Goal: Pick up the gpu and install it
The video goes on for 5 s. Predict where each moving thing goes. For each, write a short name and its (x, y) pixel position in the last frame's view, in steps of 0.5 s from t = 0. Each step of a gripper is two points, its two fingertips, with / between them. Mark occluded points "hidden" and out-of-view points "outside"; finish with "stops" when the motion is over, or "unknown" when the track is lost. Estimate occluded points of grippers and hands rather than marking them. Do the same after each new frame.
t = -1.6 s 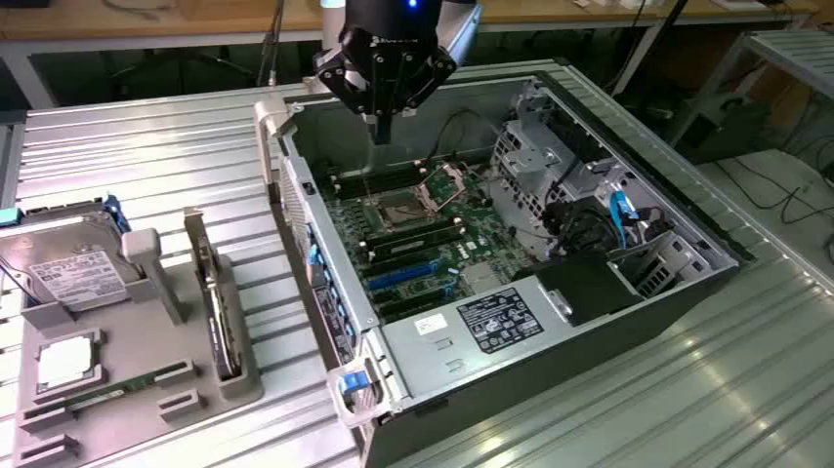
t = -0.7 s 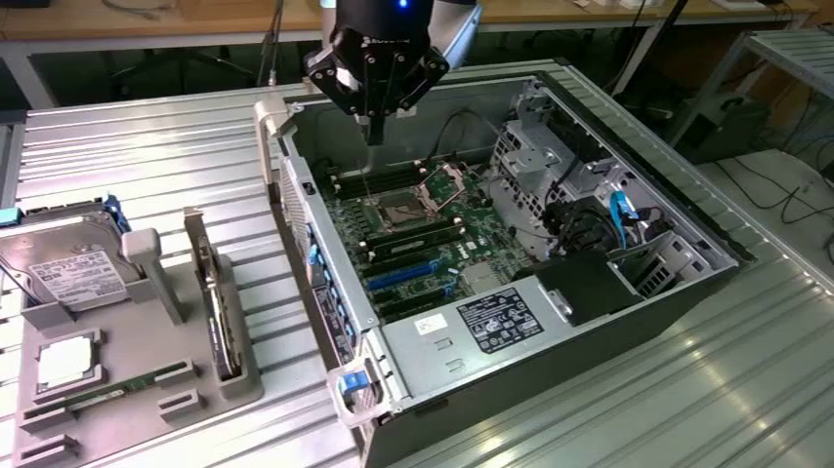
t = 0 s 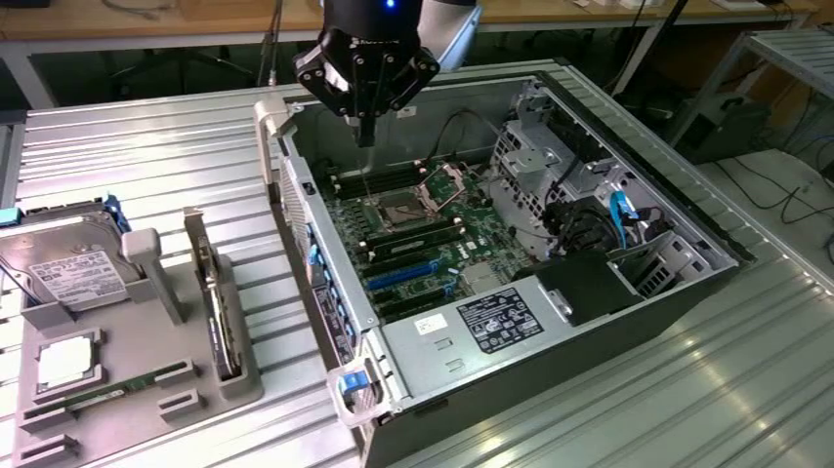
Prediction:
gripper: (364, 141)/(363, 141) (356, 142)/(355, 142) (348, 143)/(347, 143) (341, 144)/(341, 145) (332, 146)/(331, 146) (325, 147)/(324, 147) (317, 149)/(317, 149) (311, 150)/(310, 150) (305, 151)/(304, 151) (296, 152)/(295, 152) (287, 154)/(286, 154)

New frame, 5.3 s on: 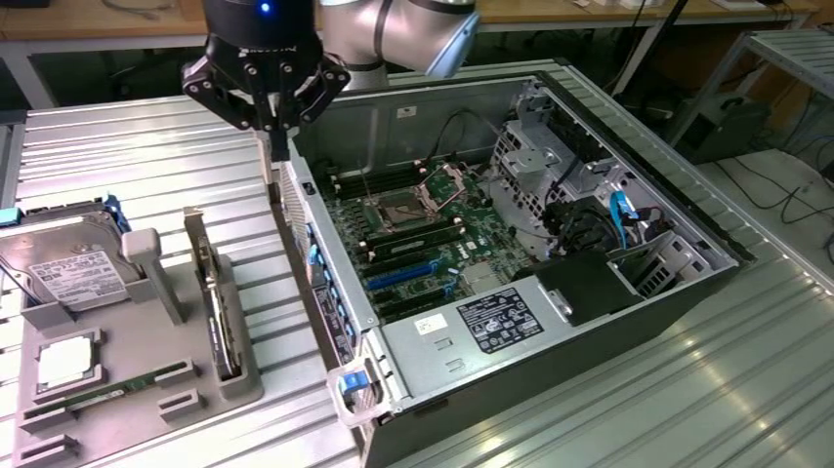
gripper: (281, 155)/(280, 155) (272, 156)/(271, 156) (264, 158)/(263, 158) (257, 159)/(256, 159) (249, 160)/(248, 160) (239, 162)/(238, 162) (233, 163)/(232, 163) (227, 164)/(226, 164) (220, 166)/(220, 166) (213, 167)/(212, 167) (203, 170)/(202, 170)

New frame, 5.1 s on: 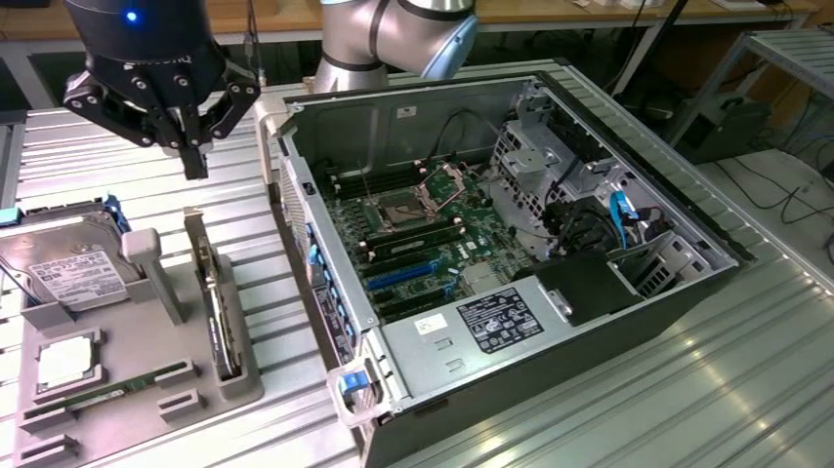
gripper: (201, 171)/(200, 171) (190, 178)/(189, 178) (183, 184)/(182, 185) (182, 187)/(181, 187) (178, 189)/(177, 189) (174, 191)/(173, 191) (171, 194)/(170, 194) (166, 199)/(165, 199) (163, 203)/(162, 204) stops

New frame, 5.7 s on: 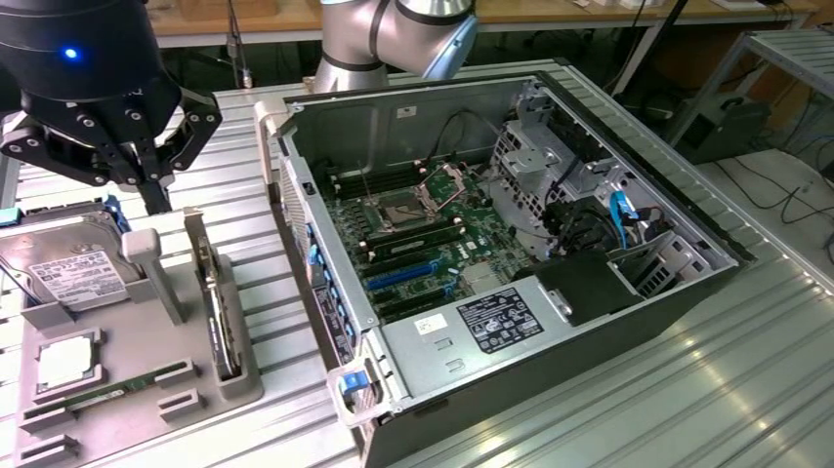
gripper: (161, 206)/(160, 206) (170, 204)/(151, 208) (182, 200)/(137, 210) (192, 196)/(124, 211) (192, 198)/(125, 213) (194, 203)/(128, 218) (196, 207)/(130, 222) (196, 209)/(131, 224) (197, 212)/(133, 228) stops

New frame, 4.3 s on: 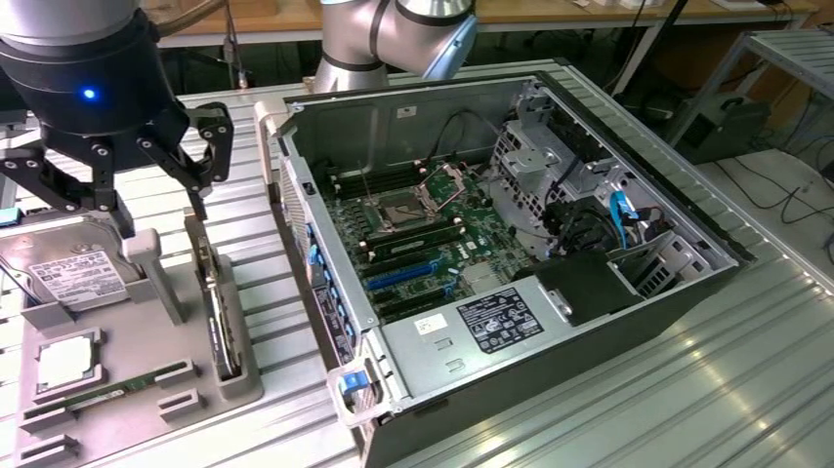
gripper: (198, 214)/(134, 229) (199, 217)/(135, 232) (200, 219)/(136, 234) (200, 221)/(137, 236) (201, 223)/(139, 238) (202, 225)/(140, 240) (203, 227)/(141, 243) (204, 230)/(142, 246) (205, 233)/(144, 248) stops

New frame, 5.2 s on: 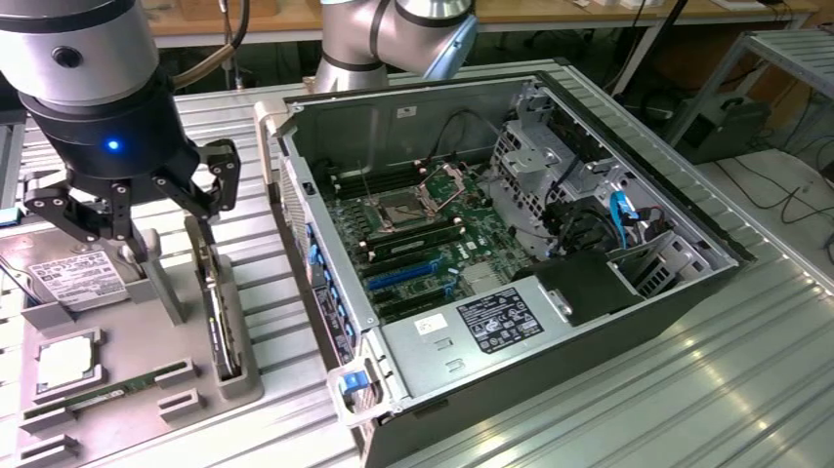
gripper: (206, 239)/(147, 254) (207, 241)/(148, 256) (208, 244)/(149, 259) (209, 246)/(151, 261) (210, 248)/(152, 264) (211, 250)/(153, 266) (211, 253)/(154, 268) (212, 255)/(156, 270) (214, 261)/(157, 277) (215, 266)/(158, 282) (215, 269)/(159, 285)

